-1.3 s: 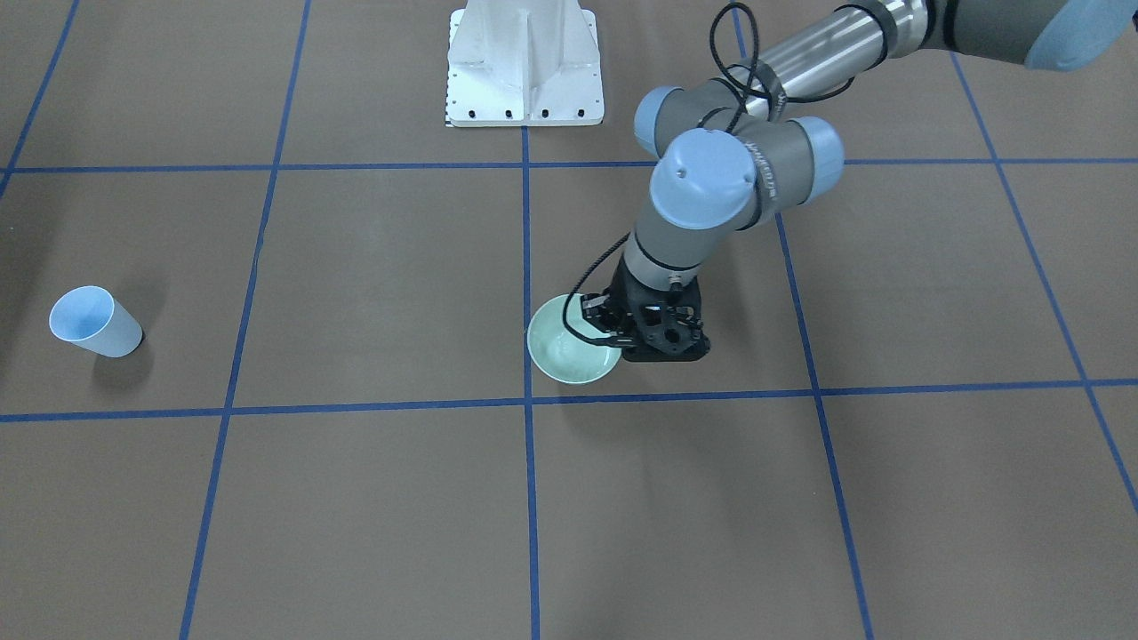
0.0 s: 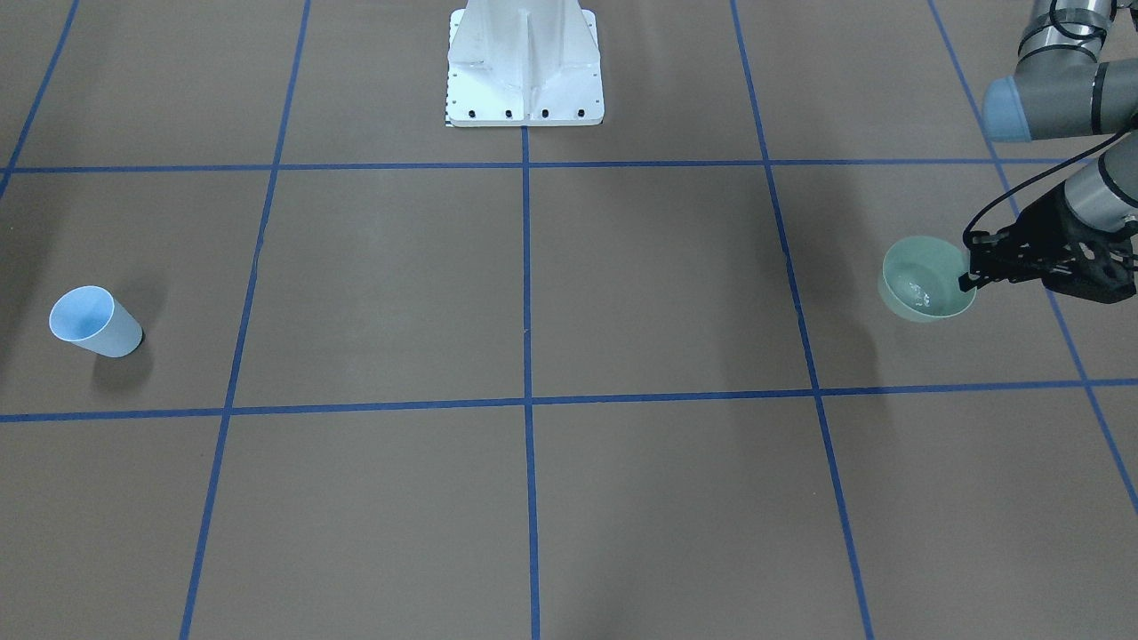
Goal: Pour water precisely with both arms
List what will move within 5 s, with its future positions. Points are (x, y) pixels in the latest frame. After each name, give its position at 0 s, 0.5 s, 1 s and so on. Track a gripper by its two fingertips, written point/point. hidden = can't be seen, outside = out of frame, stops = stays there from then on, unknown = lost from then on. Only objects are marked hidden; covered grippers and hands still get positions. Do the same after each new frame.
pale green bowl: (926, 279) (936, 281) (945, 282) stops
robot's left gripper: (963, 290)/(961, 290) (983, 279)/(982, 278) (987, 291)/(980, 289) (1025, 293)/(973, 278) (1094, 289)/(1033, 272) outside outside outside outside stops

